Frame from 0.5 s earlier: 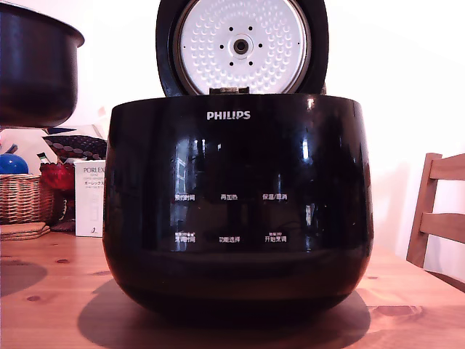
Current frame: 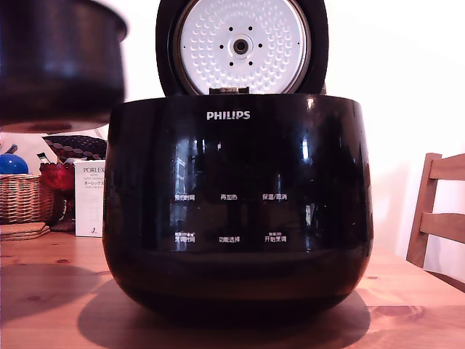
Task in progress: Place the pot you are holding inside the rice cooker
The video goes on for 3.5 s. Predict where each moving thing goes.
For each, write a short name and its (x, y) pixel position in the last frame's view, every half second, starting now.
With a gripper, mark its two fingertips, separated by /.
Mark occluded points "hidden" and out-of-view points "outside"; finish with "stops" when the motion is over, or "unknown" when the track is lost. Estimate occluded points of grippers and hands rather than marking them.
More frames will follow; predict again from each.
dark metal inner pot: (36, 63) (101, 55) (165, 48) (230, 41) (232, 84) (236, 119) (237, 124) (236, 144)
black robot gripper: outside outside outside outside (217, 74)/(222, 71) (222, 99)/(230, 95) (224, 100)/(231, 95) (229, 83)/(237, 80)

